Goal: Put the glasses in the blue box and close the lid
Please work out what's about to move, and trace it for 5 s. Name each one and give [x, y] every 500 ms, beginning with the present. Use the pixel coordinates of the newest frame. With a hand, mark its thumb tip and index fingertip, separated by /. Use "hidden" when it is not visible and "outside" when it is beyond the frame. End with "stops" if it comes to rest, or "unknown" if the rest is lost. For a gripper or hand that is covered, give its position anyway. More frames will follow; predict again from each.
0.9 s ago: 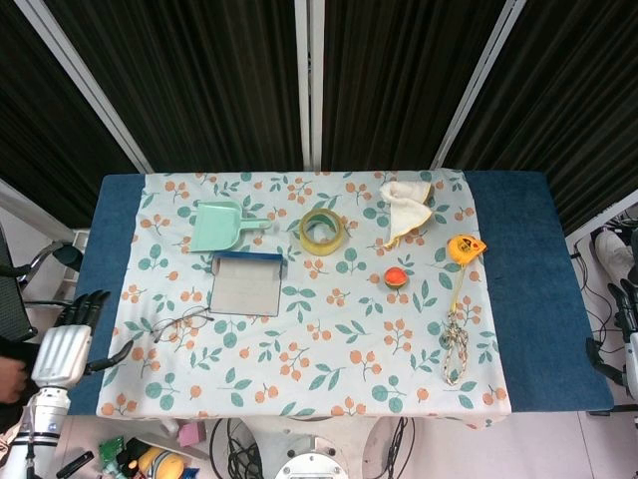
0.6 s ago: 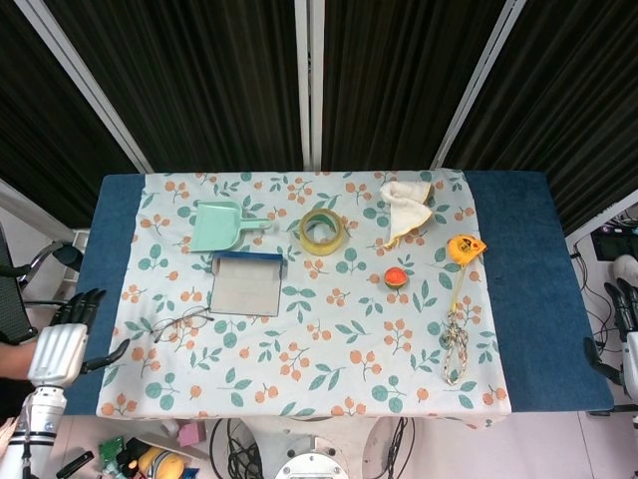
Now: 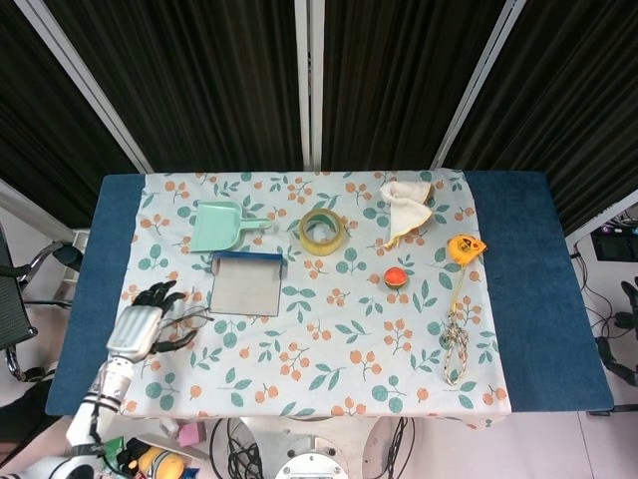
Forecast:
thin-framed eyeglasses: [181, 323] [181, 323] [180, 320] [179, 319] [189, 307] [221, 299] [251, 293] [252, 284] [245, 271] stops
left robot hand: [195, 331]/[184, 295] [185, 331]/[181, 306] [179, 320]/[179, 309] [177, 315]/[178, 308] [188, 306]/[188, 300] [221, 297]/[221, 292] [252, 289]/[253, 284] [252, 281]/[252, 275] [241, 273]/[240, 266] [243, 278]/[242, 261] [246, 301]/[239, 260]
right robot hand: [601, 337]/[623, 282] [607, 338]/[630, 283] [605, 338]/[628, 283] [604, 340]/[626, 284] [605, 339]/[628, 284] [610, 339]/[633, 285] [619, 341]/[636, 288] [621, 343]/[636, 290] [620, 344]/[636, 290] [618, 343]/[636, 289] [614, 340]/[636, 287]

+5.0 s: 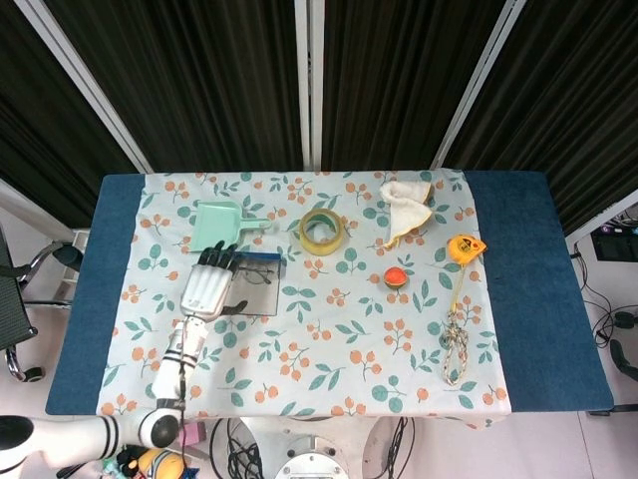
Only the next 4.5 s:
thin-framed eyeglasses: [245, 274] [245, 274] [245, 274] [245, 270] [247, 265] [245, 277] [220, 315] [214, 322] hidden hidden
blue glasses box with lid: [244, 283] [244, 283] [244, 282] [245, 279] [247, 267] [246, 275] [222, 313] [216, 321] [219, 313] [218, 311]
left robot hand: [246, 302]/[239, 260] [223, 324]/[235, 282] [230, 319]/[239, 286] [234, 312]/[241, 288] [239, 292]/[244, 276] [233, 296]/[236, 285] [203, 326]/[205, 318] [205, 321]/[208, 309] [212, 311]/[216, 268] [181, 321]/[179, 262]
right robot hand: [614, 340]/[636, 286] [629, 339]/[636, 289] [628, 340]/[636, 289] [626, 340]/[636, 289] [625, 340]/[636, 289] [621, 341]/[636, 288] [611, 343]/[633, 286] [610, 342]/[635, 285] [612, 341]/[636, 286] [604, 344]/[630, 287]

